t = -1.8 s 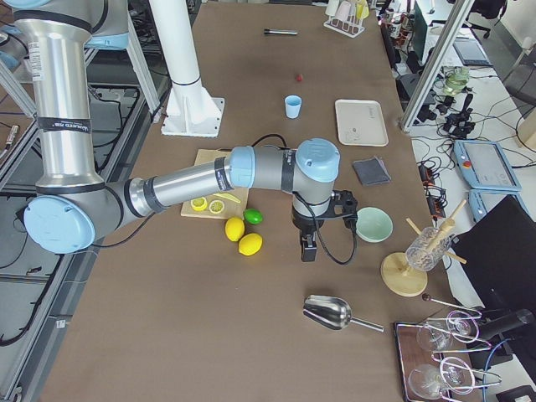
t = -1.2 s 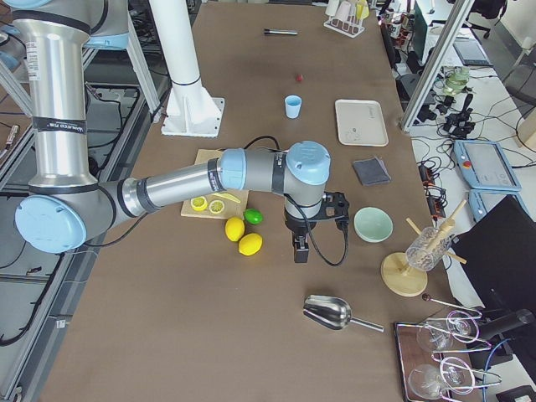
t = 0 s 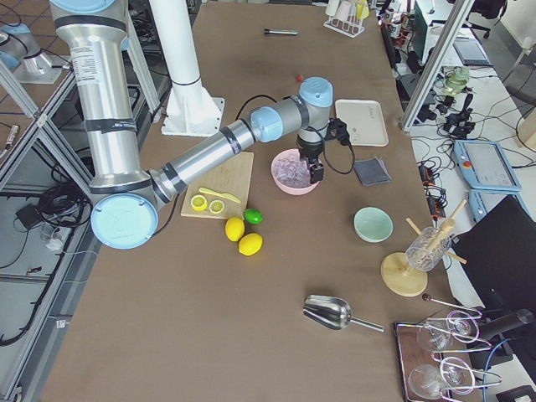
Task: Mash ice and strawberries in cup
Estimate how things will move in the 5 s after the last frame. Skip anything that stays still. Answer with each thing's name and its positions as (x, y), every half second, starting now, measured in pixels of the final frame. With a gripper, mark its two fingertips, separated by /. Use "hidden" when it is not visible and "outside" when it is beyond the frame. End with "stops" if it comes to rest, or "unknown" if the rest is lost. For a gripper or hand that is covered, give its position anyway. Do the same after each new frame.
clear ice cube: (285, 174) (285, 174) (285, 174) (285, 174) (284, 174) (284, 174) (283, 174) (289, 153) (295, 131) (299, 112) (298, 100)
robot's right gripper: (301, 154)/(308, 174) (294, 151)/(299, 168) (287, 160)/(290, 175) (285, 164)/(287, 176) (284, 166)/(286, 177) (282, 169)/(283, 176) (282, 172)/(283, 176) (287, 164)/(288, 168) (299, 137)/(299, 141) (299, 105)/(298, 109) (298, 92)/(298, 96)

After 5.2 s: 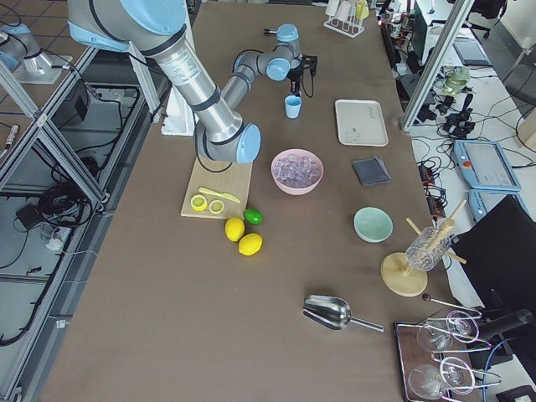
clear ice cube: (298, 183) (298, 183) (298, 183) (298, 183) (298, 183) (298, 183) (298, 183) (298, 183) (301, 177) (305, 154) (299, 132)
robot's right gripper: (298, 92)/(298, 96) (295, 95)/(294, 104) (287, 106)/(288, 120) (292, 137)/(294, 150) (295, 162)/(298, 175) (295, 172)/(299, 184) (295, 179)/(298, 185) (295, 181)/(297, 187) (298, 182)/(299, 185) (305, 148)/(306, 151) (295, 110)/(295, 114)

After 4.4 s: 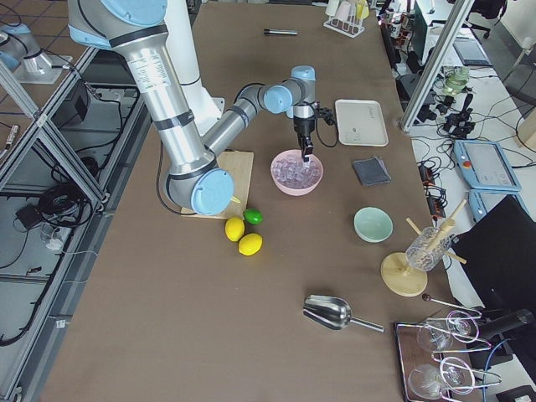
clear ice cube: (307, 160) (301, 137) (295, 115) (291, 98) hidden hidden hidden hidden hidden hidden hidden
robot's right gripper: (304, 160)/(305, 163) (298, 117)/(299, 120) (293, 98)/(293, 102) (290, 93)/(290, 97) (290, 92)/(290, 97) (294, 98)/(293, 112) (291, 133)/(291, 147) (290, 162)/(291, 175) (293, 170)/(293, 180) (291, 169)/(291, 179) (288, 172)/(289, 180)

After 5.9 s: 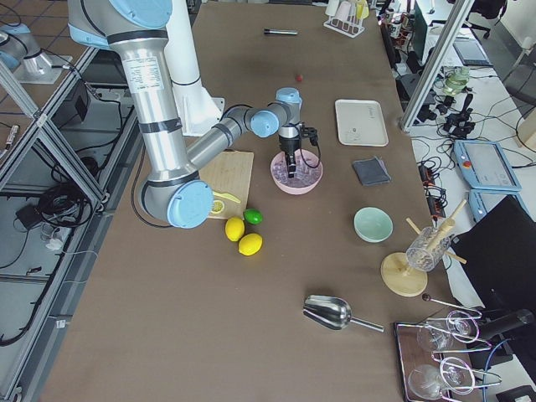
clear ice cube: (291, 176) (291, 146) (291, 115) (291, 99) (291, 97) hidden hidden hidden hidden hidden hidden
robot's left gripper: outside outside outside outside outside outside outside outside/(317, 0) (324, 22)/(323, 30) (320, 44)/(318, 52) (311, 60)/(309, 67)
robot's right gripper: (290, 173)/(291, 177) (300, 147)/(301, 151) (295, 109)/(295, 113) (292, 93)/(292, 97) (291, 95)/(291, 99) (293, 93)/(293, 98) (292, 92)/(291, 106) (304, 111)/(306, 128) (322, 138)/(326, 159) (334, 170)/(343, 196) (299, 233)/(307, 264)

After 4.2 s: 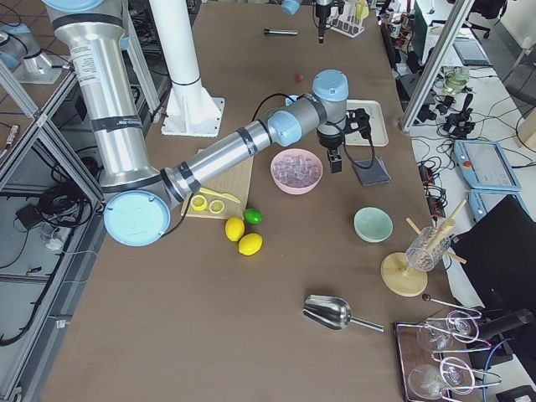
robot's left gripper: (322, 35)/(320, 43) (316, 52)/(314, 60) (309, 61)/(307, 69) (307, 66)/(304, 75) (305, 68)/(302, 77) (302, 70)/(299, 79) (300, 73)/(297, 81) (298, 77)/(297, 80) (304, 74)/(303, 77) (299, 81)/(299, 85) (292, 91)/(293, 94)
robot's right gripper: (329, 151)/(335, 174) (324, 199)/(333, 228) (283, 248)/(290, 280) (271, 261)/(276, 293) (273, 258)/(275, 290) (272, 257)/(274, 288) (273, 254)/(275, 285) stops

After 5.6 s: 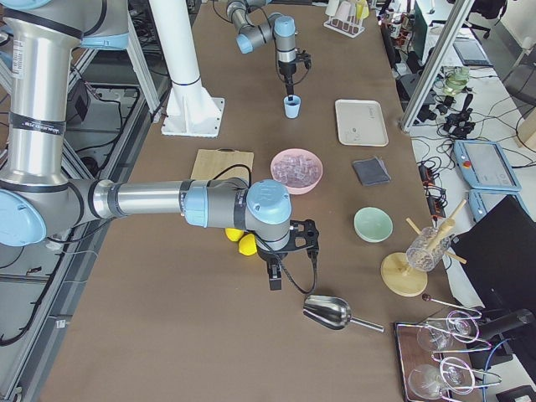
steel muddler with black tip: (281, 33) (281, 33) (281, 33) (281, 33) (281, 33) (281, 33) (281, 33) (287, 33) (293, 34) (304, 39) (319, 48)
robot's left gripper: (288, 92)/(290, 99) (296, 74)/(297, 85) (305, 45)/(304, 54) (300, 23)/(298, 31) (290, 19)/(289, 26) (287, 21)/(286, 28) (285, 26)/(284, 32) (284, 31)/(284, 33) (290, 32)/(289, 34) (325, 36)/(323, 38) (346, 47)/(346, 50)

